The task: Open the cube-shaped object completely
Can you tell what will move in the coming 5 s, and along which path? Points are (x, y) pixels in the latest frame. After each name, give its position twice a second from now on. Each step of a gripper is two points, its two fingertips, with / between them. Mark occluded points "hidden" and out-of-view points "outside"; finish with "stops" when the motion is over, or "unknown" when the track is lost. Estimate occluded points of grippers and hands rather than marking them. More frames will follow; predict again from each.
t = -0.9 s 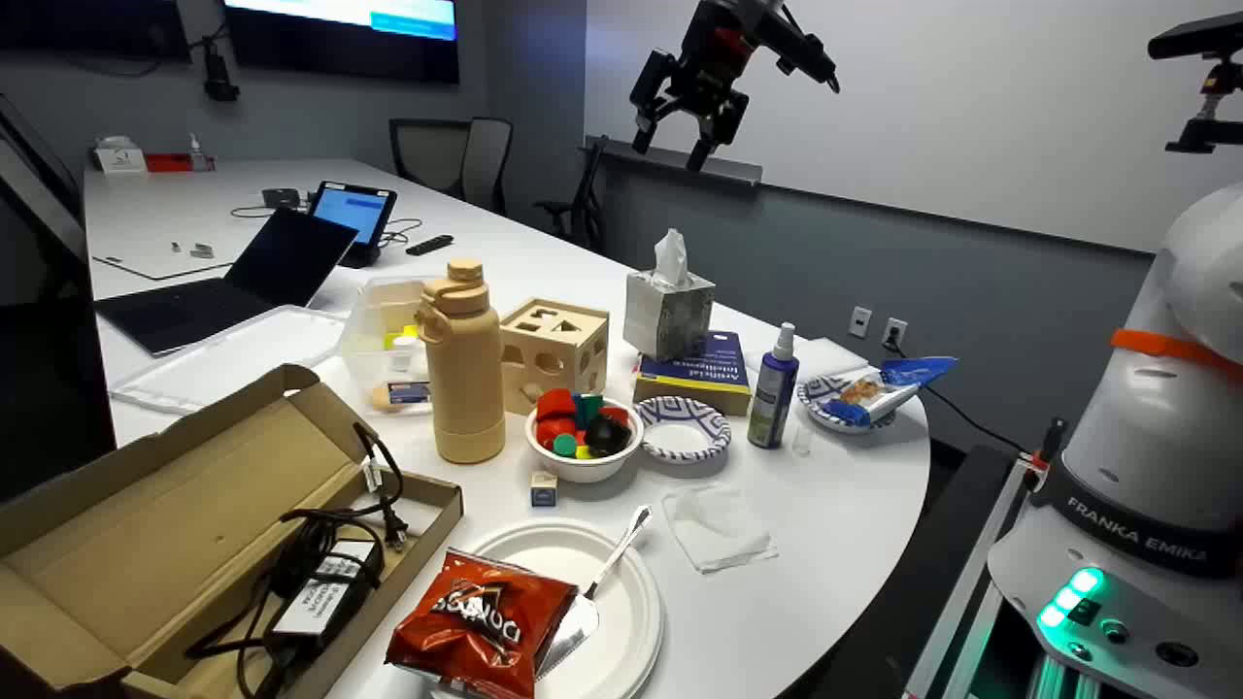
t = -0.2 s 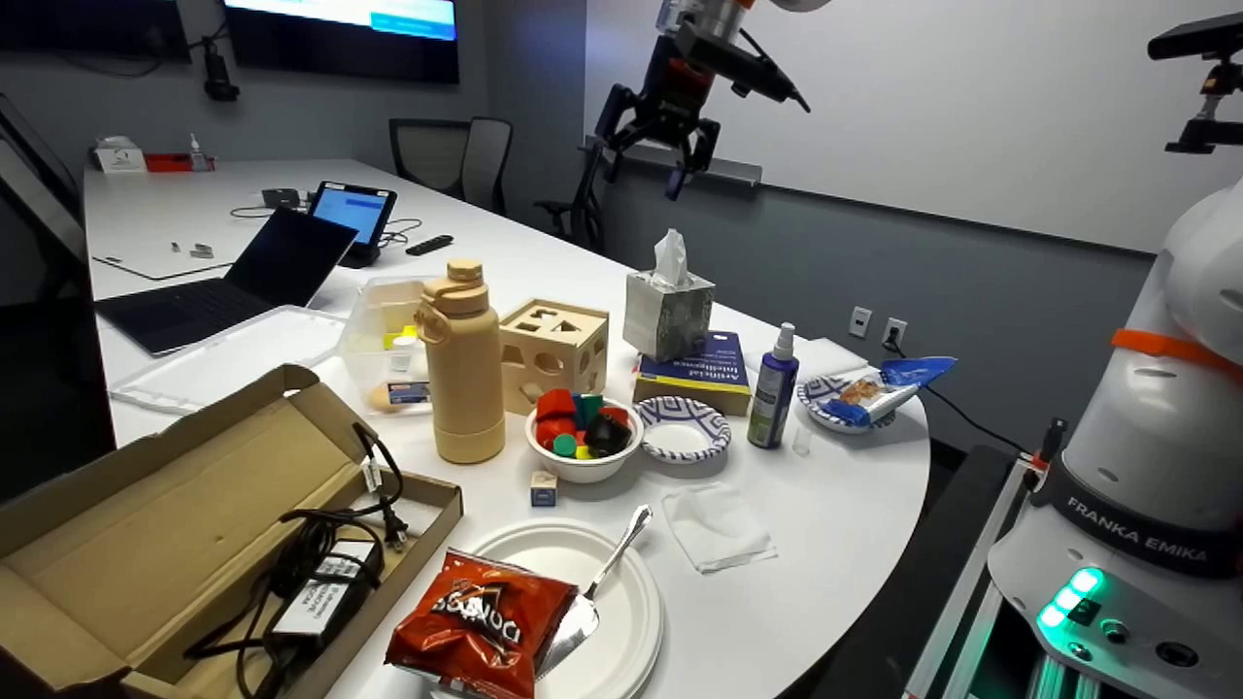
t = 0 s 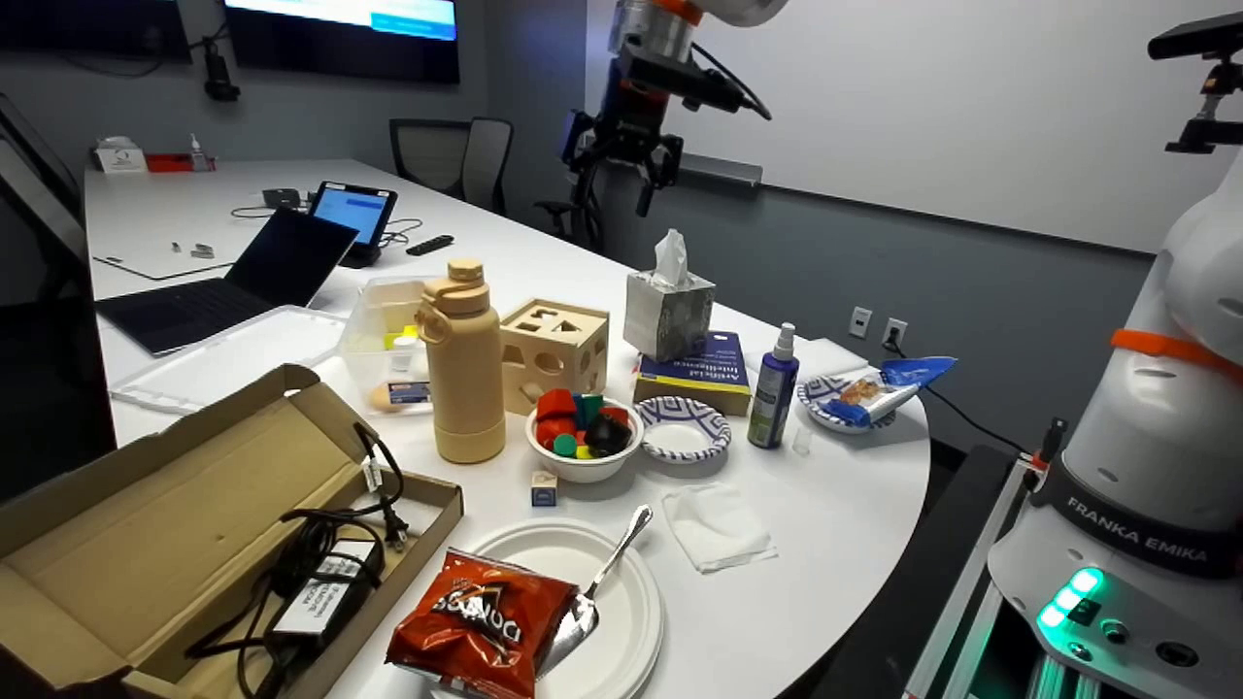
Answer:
gripper: (639, 215)/(578, 206) (608, 249)/(546, 255) (593, 275)/(533, 286) (594, 296)/(537, 307) (589, 307)/(533, 318) (583, 314)/(527, 325) (580, 317)/(524, 328) (587, 317)/(533, 328) (592, 321)/(539, 333) (601, 315)/(548, 329) (603, 317)/(550, 331)

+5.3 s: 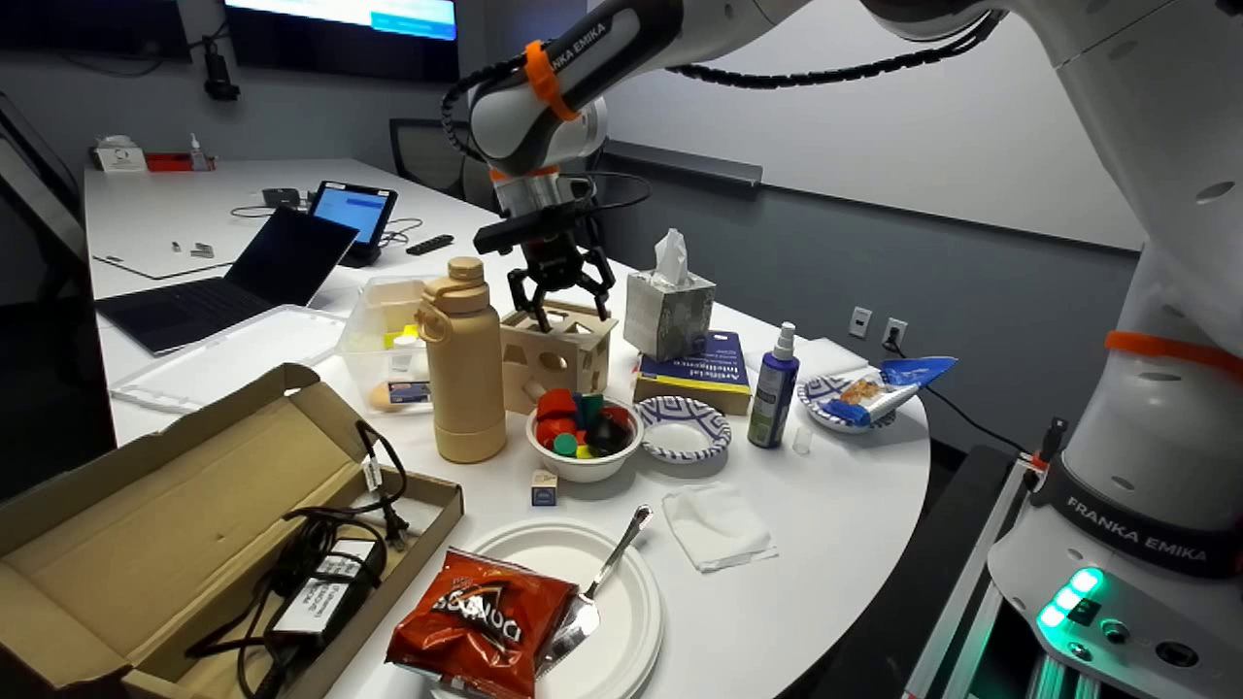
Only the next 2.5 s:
wooden shape sorter lid: (569, 324) (581, 328) (594, 332) stops
gripper: (604, 319)/(551, 332) (613, 322)/(560, 335) (630, 323)/(578, 337) (644, 324)/(591, 339) (644, 318)/(591, 331) (640, 303)/(585, 309)

